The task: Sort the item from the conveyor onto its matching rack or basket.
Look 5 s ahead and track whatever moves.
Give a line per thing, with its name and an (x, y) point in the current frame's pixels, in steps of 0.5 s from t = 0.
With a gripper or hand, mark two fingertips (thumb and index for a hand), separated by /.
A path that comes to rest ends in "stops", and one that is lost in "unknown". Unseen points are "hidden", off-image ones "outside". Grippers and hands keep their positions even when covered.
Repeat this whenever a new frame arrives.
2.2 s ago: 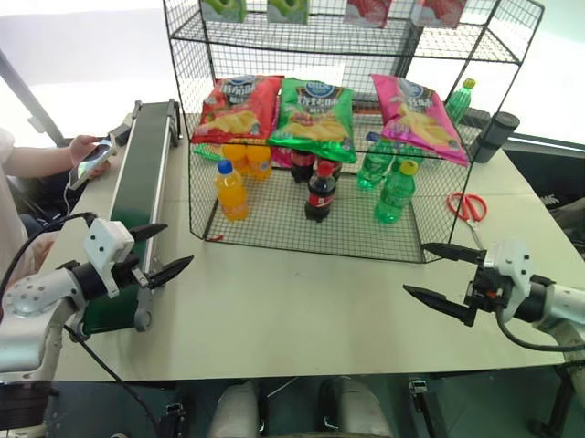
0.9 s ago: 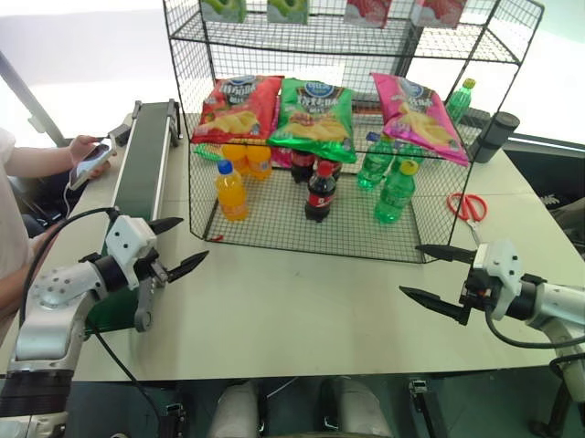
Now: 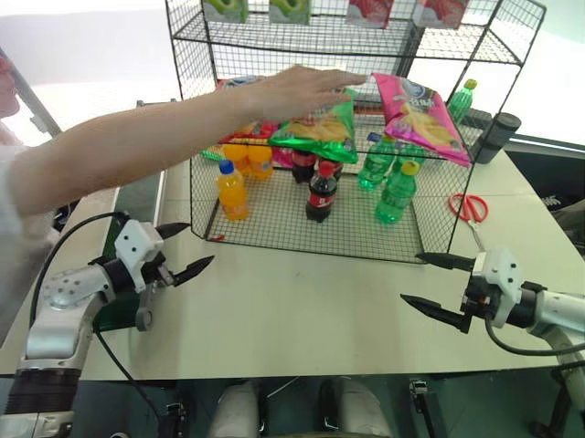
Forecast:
pink chip bag: (418, 117) (320, 110) (198, 100) (116, 81) (148, 104) (147, 123) (144, 142) (141, 162) (136, 185) (131, 207) (126, 229)
left gripper: (191, 224)/(215, 255) (197, 221)/(220, 253) (203, 222)/(225, 253) (205, 226)/(227, 256) (194, 230)/(218, 258) (182, 234)/(208, 261) (133, 239)/(146, 263) (76, 243)/(72, 264) (60, 243)/(54, 258) (87, 244)/(78, 255) (113, 244)/(101, 252)
right gripper: (415, 255)/(399, 295) (418, 253)/(401, 293) (420, 251)/(402, 291) (417, 246)/(399, 287) (400, 243)/(386, 285) (390, 240)/(380, 282) (358, 232)/(351, 275) (320, 224)/(316, 267) (306, 222)/(302, 266) (309, 225)/(304, 269) (312, 228)/(306, 271)
hand on the right: (351, 97)/(367, 78) (285, 77)/(296, 56) (162, 68)/(177, 46) (87, 57)/(94, 40) (161, 120)/(165, 107) (166, 130)/(173, 112) outside outside outside outside outside

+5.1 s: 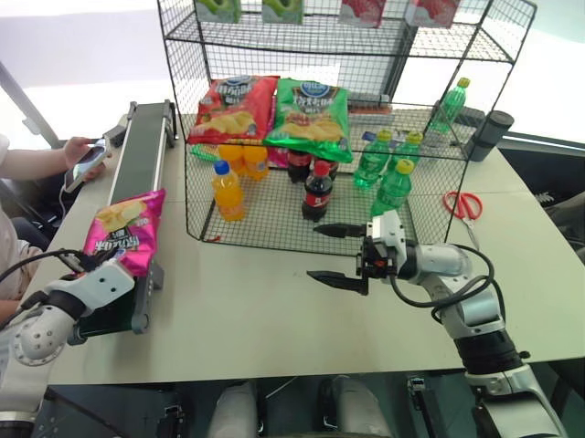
pink chip bag: (125, 234) (172, 240) (230, 253) (280, 246) (313, 234) (409, 153) (440, 104) (419, 106) (411, 107) (403, 102) (391, 104)
left gripper: (119, 245)/(106, 251) (162, 249)/(156, 255) (216, 256)/(219, 263) (252, 253)/(258, 263) (254, 246)/(257, 267) (250, 213)/(262, 238) (256, 183)/(278, 212) (269, 173)/(297, 203) (282, 165)/(316, 197) (284, 166)/(319, 198) (286, 169)/(324, 201)
right gripper: (313, 229)/(306, 272) (322, 238)/(320, 278) (334, 250)/(337, 285) (340, 257)/(341, 284) (345, 255)/(343, 266) (414, 189)/(409, 194) (461, 126)/(462, 124) (453, 115)/(459, 109) (440, 119)/(445, 114) (420, 115)/(436, 98) (413, 118)/(434, 102)

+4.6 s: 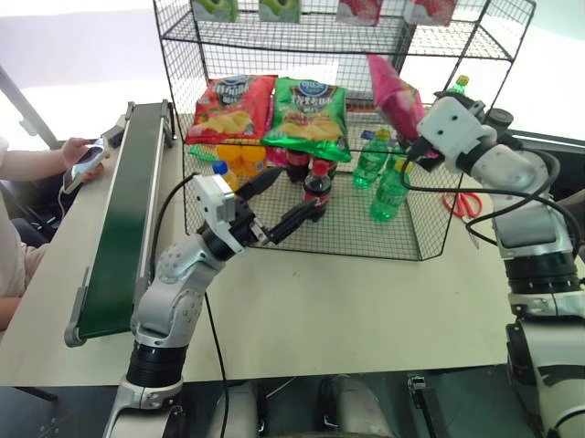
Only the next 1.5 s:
pink chip bag: (401, 100) (388, 105) (406, 101) (401, 107)
right gripper: (416, 113)/(434, 94) (412, 119)/(433, 104) (419, 120)/(427, 112) (415, 128)/(435, 100)

